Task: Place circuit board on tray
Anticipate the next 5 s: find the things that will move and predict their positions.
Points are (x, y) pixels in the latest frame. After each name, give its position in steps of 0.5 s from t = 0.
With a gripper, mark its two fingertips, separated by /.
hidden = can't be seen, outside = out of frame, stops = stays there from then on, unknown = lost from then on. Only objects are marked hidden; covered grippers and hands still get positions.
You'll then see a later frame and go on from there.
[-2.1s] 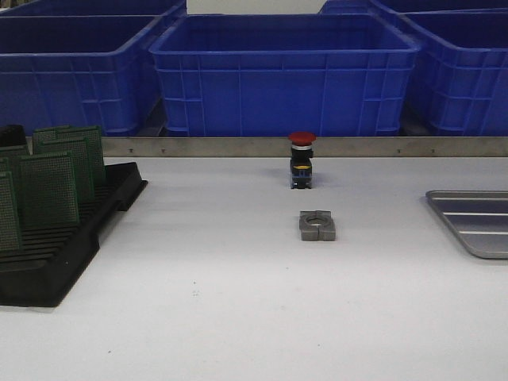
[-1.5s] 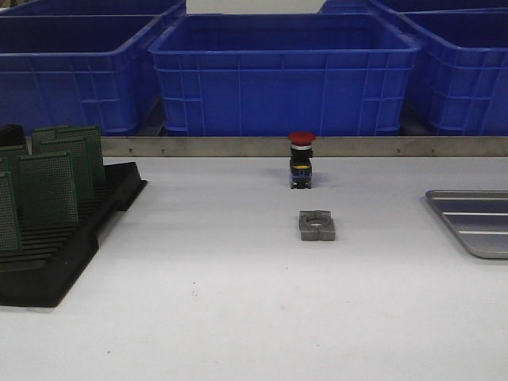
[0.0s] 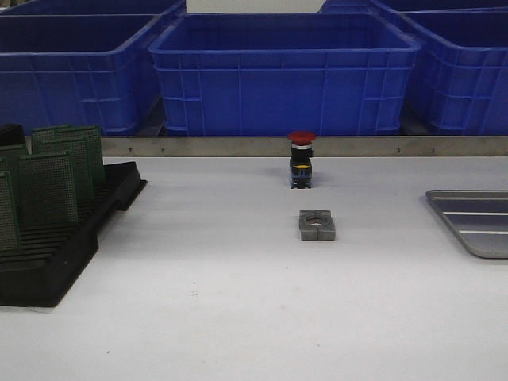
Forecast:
green circuit board: (7, 213) (7, 213) (6, 214) (6, 210) (137, 159) (268, 107) (293, 119) (298, 121) stops
robot's left gripper: outside (20, 176)/(5, 200) (14, 199)/(6, 209) outside (129, 74)/(129, 74) (268, 74)/(268, 74) (303, 87)/(303, 87) stops
robot's right gripper: outside outside outside outside outside outside outside outside (408, 57)/(440, 74) (313, 119)/(330, 105) (287, 111)/(288, 111)

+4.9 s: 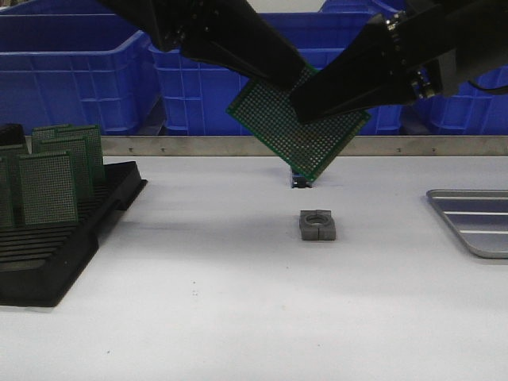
green circuit board: (298, 121) (296, 111) (376, 124) (481, 155) (495, 206) (493, 219) (491, 233) stops
green circuit board: (48, 190) (48, 190) (48, 190) (48, 190) (48, 190) (48, 190) (48, 190) (53, 171) (58, 152) (97, 112) (214, 102)
robot's left gripper: (304, 88)/(304, 87) (297, 72)/(298, 70) (239, 21)/(243, 12) (235, 23)/(239, 14) (233, 25)/(237, 17) (134, 101)/(128, 112) (82, 122)/(69, 144) (85, 178)/(70, 199) (70, 196)/(69, 196) (119, 111)/(119, 111) (235, 87)/(235, 87)
robot's right gripper: (287, 112)/(294, 110) (283, 107)/(284, 107) (355, 136)/(356, 136) (502, 146)/(503, 146) (494, 194)/outside (499, 177)/outside (496, 177)/outside (493, 177)/outside (491, 177)/outside (444, 151)/(490, 170) (304, 134)/(322, 132)

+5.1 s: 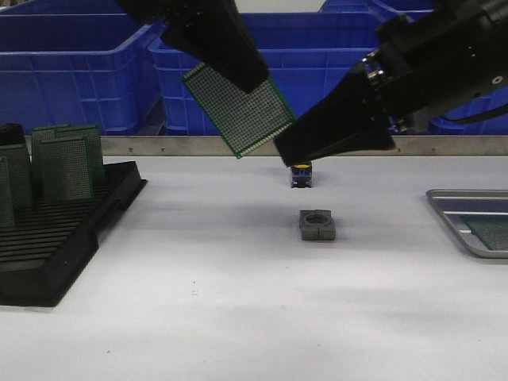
green circuit board: (239, 103) (260, 110) (283, 125) (307, 140) (436, 150) (485, 192) (473, 216) stops
robot's left gripper: (260, 90)/(259, 90) (295, 95)/(295, 96) (297, 92)/(294, 98) (251, 56)/(248, 67) (240, 55)/(237, 66) (241, 55)/(238, 65) (221, 59)/(229, 59) (176, 9)/(176, 9) outside outside outside
robot's right gripper: (280, 148)/(298, 139) (256, 156)/(264, 150) (257, 153)/(257, 152) (302, 184)/(303, 184) (452, 175)/(453, 175) (482, 199)/outside (506, 162)/outside outside outside outside outside

